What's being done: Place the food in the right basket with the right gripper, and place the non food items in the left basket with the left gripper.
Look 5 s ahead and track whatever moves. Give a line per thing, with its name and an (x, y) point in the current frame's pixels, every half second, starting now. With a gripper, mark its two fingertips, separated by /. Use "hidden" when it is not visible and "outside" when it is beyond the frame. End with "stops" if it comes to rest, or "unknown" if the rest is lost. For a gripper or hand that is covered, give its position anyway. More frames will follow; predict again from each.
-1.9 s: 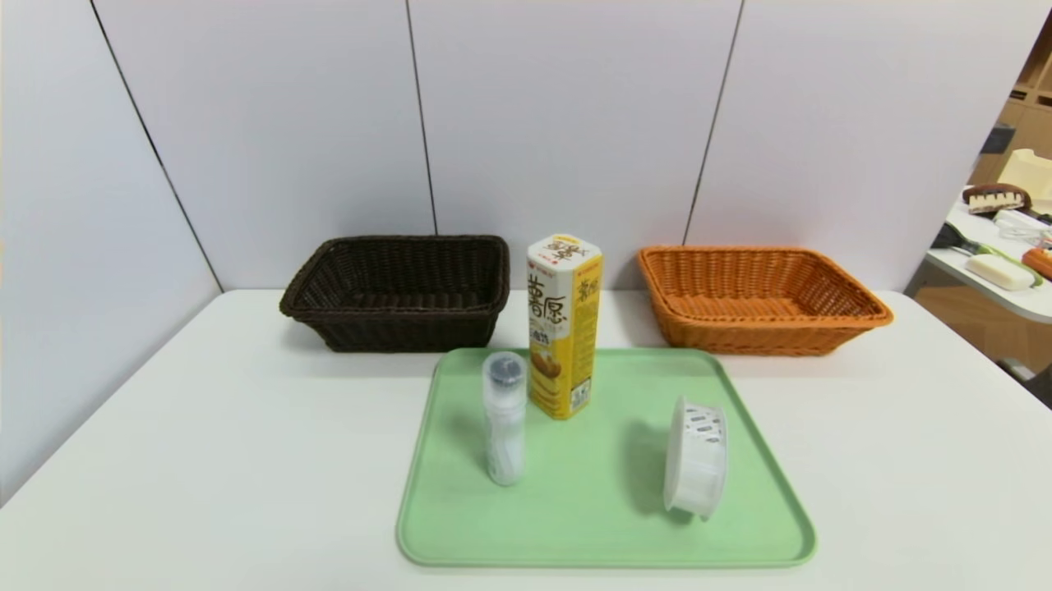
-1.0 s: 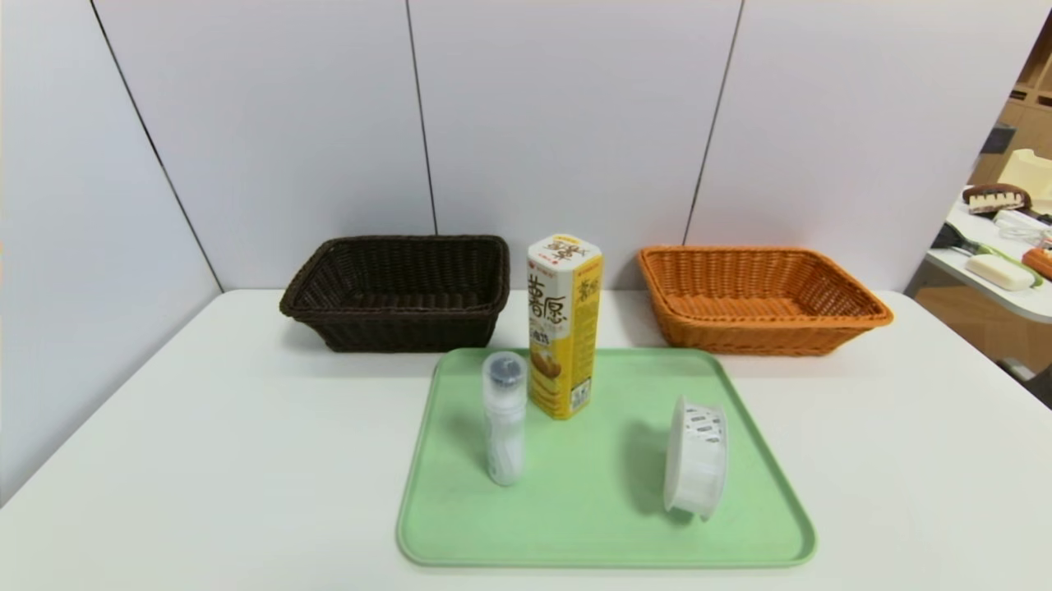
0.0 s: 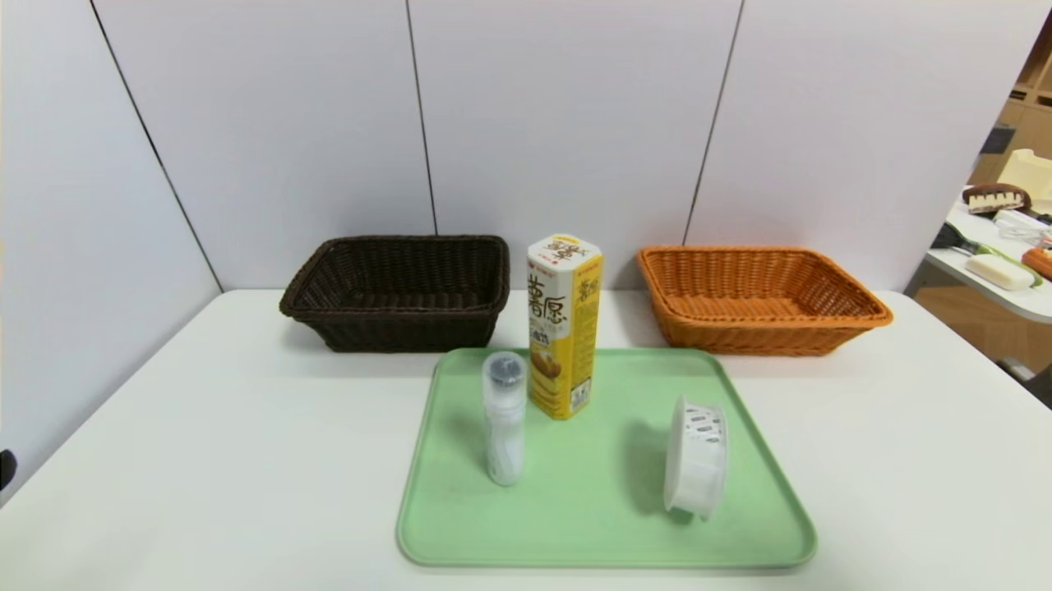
yellow chip box: (564, 327) (564, 327) (564, 327) (564, 327) (563, 327) (563, 327) (563, 326) (559, 324) (563, 317) (578, 275) (676, 160)
robot's left gripper: outside/(6, 447) (10, 356)/(128, 367) (123, 335)/(223, 344) (163, 344)/(255, 354) (155, 339)/(251, 347) (161, 337)/(257, 346) (166, 342)/(260, 351) (171, 345)/(264, 356) (173, 353)/(266, 364) (174, 360)/(267, 371) (179, 365)/(271, 378)
robot's right gripper: outside (822, 278)/(887, 239) (611, 331)/(670, 285) (562, 368)/(616, 322) (540, 364)/(594, 320) (526, 365)/(579, 322) (531, 350)/(573, 318) (542, 348)/(567, 329) (546, 341)/(571, 322) (551, 312)/(579, 293) (645, 170)/(678, 161)

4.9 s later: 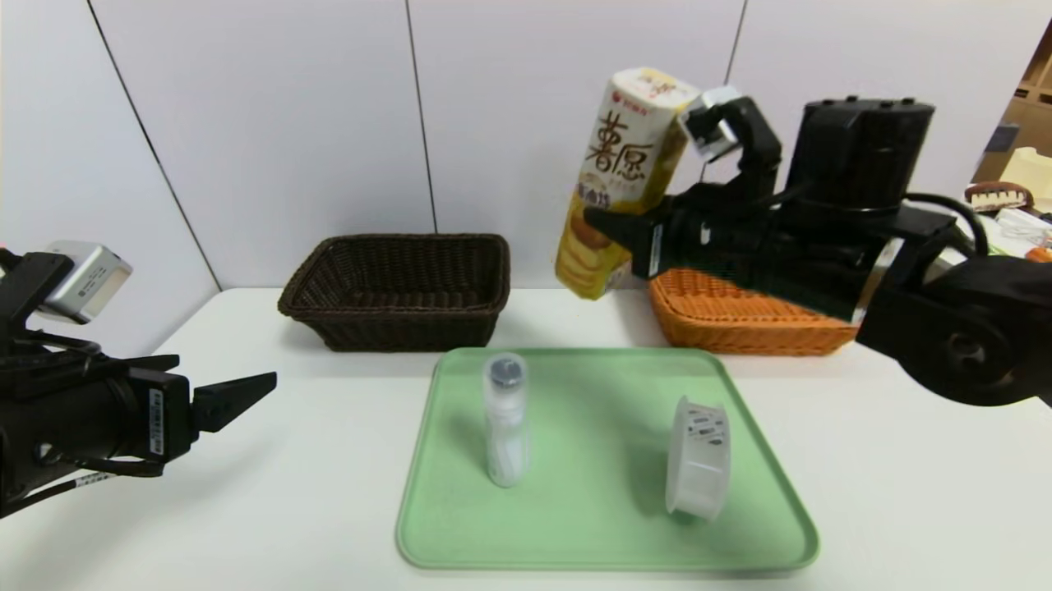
yellow chip box: (623, 182) (821, 99) (819, 139) (800, 190) (752, 244) (743, 243) stops
robot's left gripper: (177, 362)/(270, 375) (181, 364)/(273, 378) (184, 362)/(276, 376) (187, 360)/(279, 375) (194, 361)/(284, 375) (207, 353)/(295, 370) (243, 316)/(330, 337) (311, 339)/(392, 370) (356, 411)/(417, 477) (426, 377)/(481, 443) (462, 391)/(519, 453)
robot's right gripper: (599, 210)/(632, 197) (781, 128)/(818, 124) (796, 183)/(831, 180) (774, 211)/(807, 208) (749, 225)/(798, 220) (747, 219)/(808, 213) (791, 179)/(867, 173) (849, 158)/(939, 153) (847, 155)/(937, 150) (830, 161)/(913, 153) (838, 240)/(925, 232)

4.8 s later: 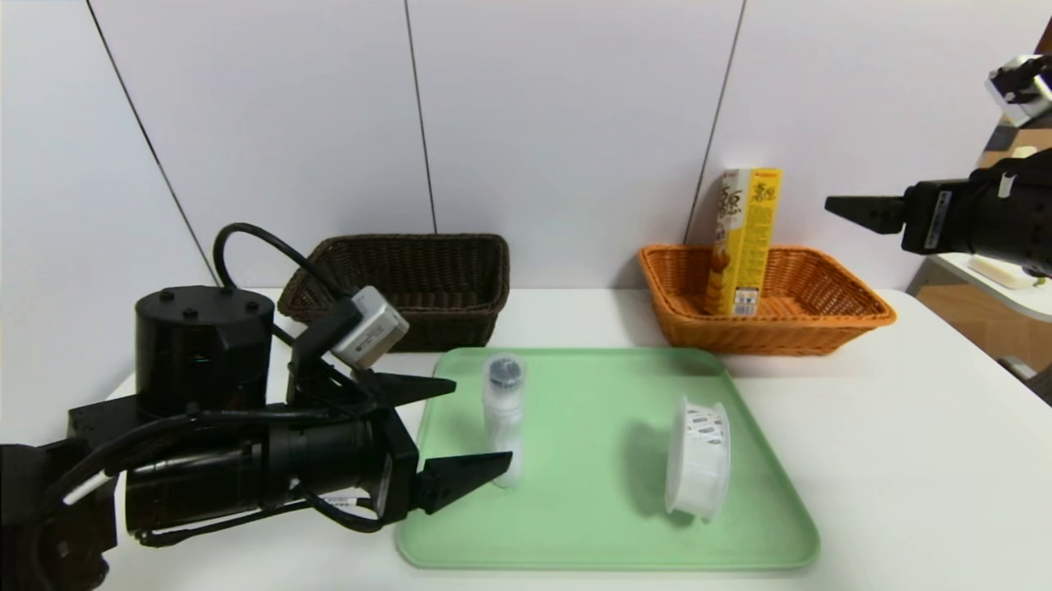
white bottle with clear cap: (505, 419) (505, 419) (505, 419) (512, 418) (534, 417) (533, 406) (522, 374) (509, 337) (476, 266) (432, 226) (388, 218)
robot's left gripper: (451, 388)/(506, 452) (478, 394)/(535, 455) (499, 394)/(556, 454) (509, 403)/(552, 448) (526, 411)/(543, 428) (526, 407)/(542, 424) (504, 370)/(523, 384) (501, 346)/(521, 358) (469, 272)/(491, 278) (419, 217)/(439, 218) (382, 223)/(400, 222)
robot's right gripper: (833, 207)/(920, 200) (843, 250)/(931, 242) (848, 247)/(936, 239) (848, 251)/(937, 242) (850, 258)/(938, 249) (849, 262)/(938, 254) (850, 272)/(938, 263) (847, 287)/(935, 278) (840, 297)/(927, 287) (838, 299)/(924, 289) (837, 307)/(922, 297)

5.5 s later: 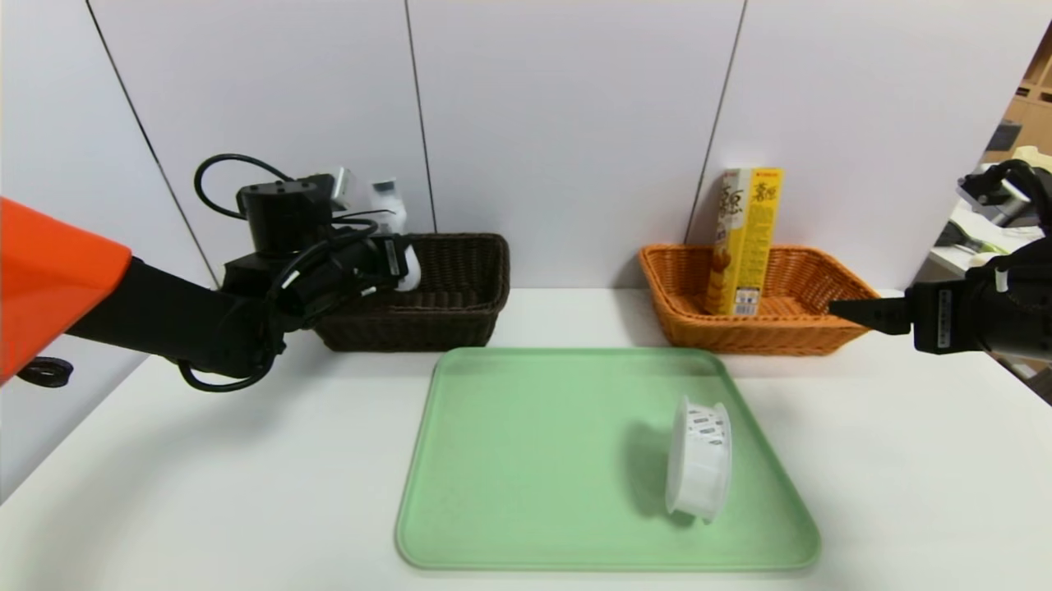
white bottle with clear cap: (394, 235) (438, 266) (449, 278) (451, 285) (452, 289) hidden hidden hidden hidden (452, 289) (452, 289)
robot's left gripper: (388, 238)/(406, 237) (383, 247)/(419, 245) (373, 237)/(425, 236) (418, 239)/(483, 245) (458, 258)/(534, 277) (509, 262)/(595, 291) (544, 324)/(631, 373) (588, 329)/(689, 374) (631, 343)/(743, 381) (647, 379)/(757, 425) (640, 396)/(741, 444)
robot's right gripper: (837, 310)/(923, 301) (838, 314)/(923, 304) (837, 315)/(923, 305) (840, 312)/(926, 302) (841, 312)/(928, 303) (837, 318)/(923, 309) (831, 340)/(915, 331) (832, 347)/(917, 337) (839, 361)/(925, 352) (847, 368)/(934, 360) (847, 368)/(934, 360)

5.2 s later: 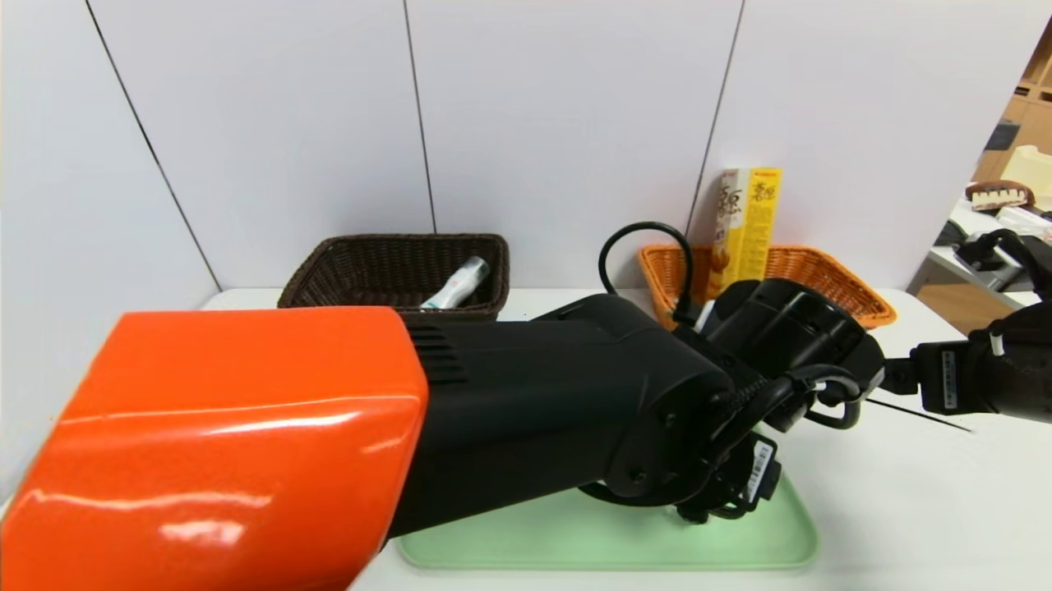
round white plastic container: (697, 458) hidden hidden hidden hidden (616, 321) (511, 236) (431, 203) (397, 223) (388, 268) (384, 291)
robot's left gripper: (638, 405)/(735, 453) (639, 415)/(732, 461) (654, 423)/(717, 455) (671, 431)/(701, 446) (667, 405)/(699, 419) (594, 307)/(628, 316) (505, 230)/(536, 232) (403, 191)/(430, 189) (375, 213)/(399, 211) (360, 230)/(383, 228) (352, 237)/(399, 234)

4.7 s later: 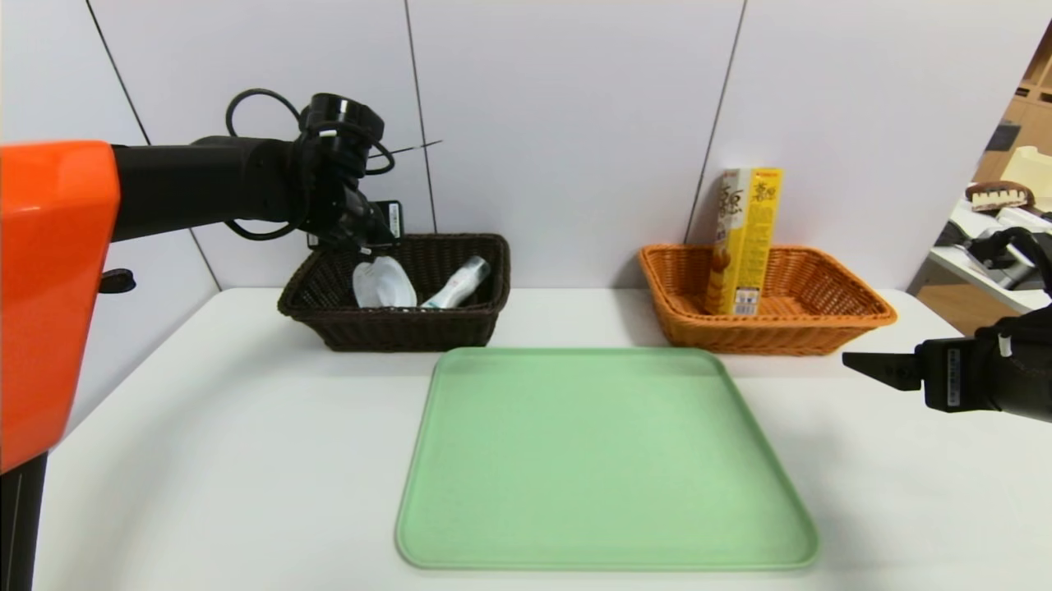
robot's left gripper: (357, 235)/(390, 233) (347, 237)/(402, 233) (330, 213)/(396, 207) (293, 197)/(371, 185) (221, 209)/(317, 194) (62, 224)/(184, 194) outside/(45, 267) outside outside outside outside
robot's right gripper: (850, 362)/(938, 354) (848, 363)/(935, 356) (847, 357)/(934, 350) (848, 356)/(935, 348) (873, 364)/(965, 353) (921, 383)/(1022, 371) (979, 419)/outside (1039, 514)/outside outside outside outside

